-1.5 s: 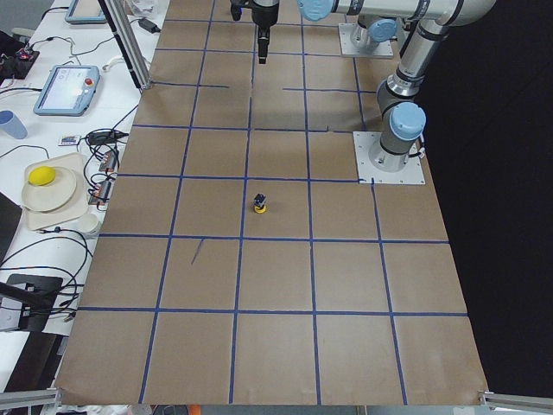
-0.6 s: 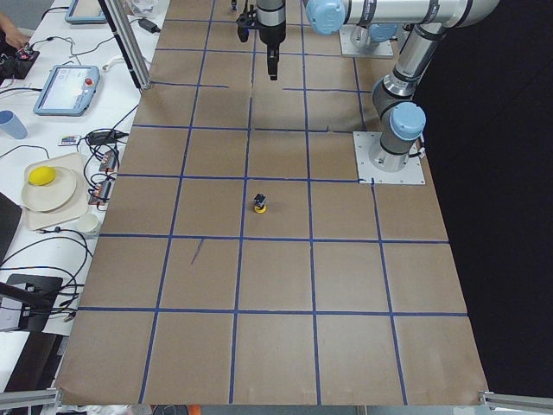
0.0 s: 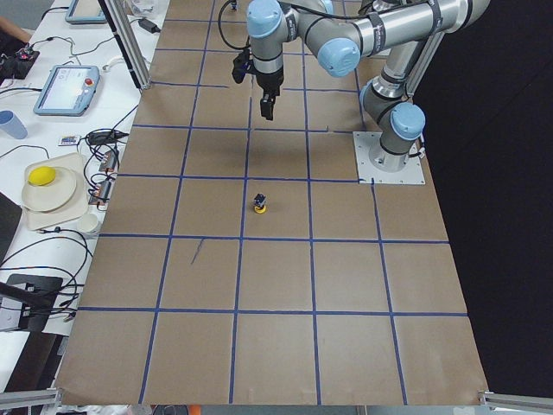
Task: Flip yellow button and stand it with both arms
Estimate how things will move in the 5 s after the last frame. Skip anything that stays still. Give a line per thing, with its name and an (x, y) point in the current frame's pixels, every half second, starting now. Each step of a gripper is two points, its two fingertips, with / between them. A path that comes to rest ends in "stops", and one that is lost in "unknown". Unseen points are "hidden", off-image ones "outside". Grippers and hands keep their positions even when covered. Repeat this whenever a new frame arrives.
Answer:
yellow push button with black body: (260, 204) (260, 204) (260, 204) (260, 204) (260, 204) (260, 204) (260, 204) (258, 199) (258, 161) (260, 112) hidden
robot's left gripper: (271, 120)/(277, 98) (267, 155)/(277, 133) (258, 192)/(271, 172) (258, 205)/(272, 186) (255, 204)/(270, 187) (251, 210)/(265, 193) (256, 210)/(266, 197) (256, 203)/(262, 196) (257, 169)/(263, 161) (259, 114)/(263, 104) (258, 70)/(260, 58)

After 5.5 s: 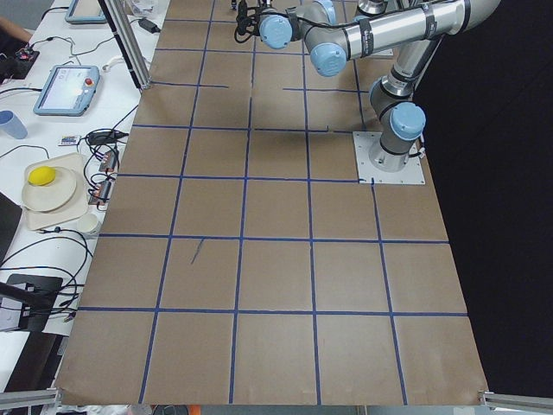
robot's left gripper: (262, 21)/(263, 9) outside outside outside outside outside outside outside outside outside outside

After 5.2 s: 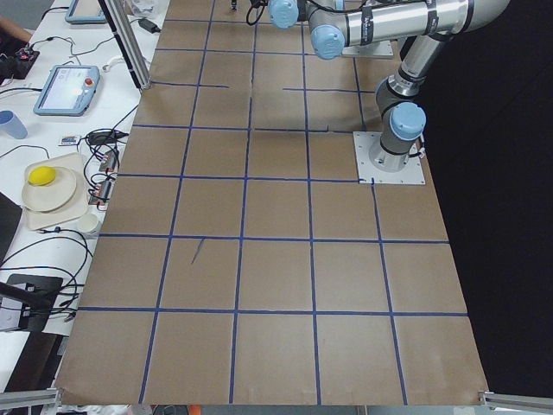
robot's left gripper: outside outside (270, 17)/outside (264, 46)/(259, 19) (261, 74)/(256, 52) (259, 87)/(255, 68) (260, 83)/(259, 65) (261, 72)/(261, 55) stops

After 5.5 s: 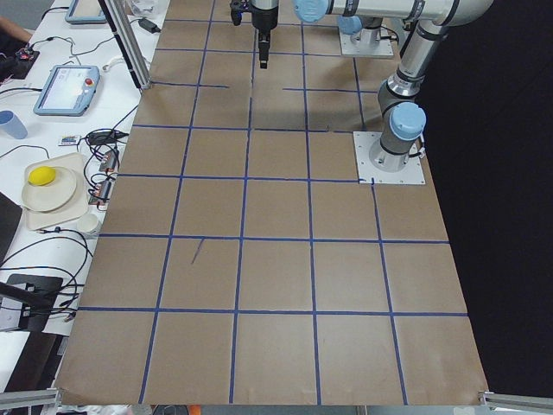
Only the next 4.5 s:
robot's right gripper: outside/(269, 0) (272, 1)/(269, 2) outside outside outside outside outside outside outside outside

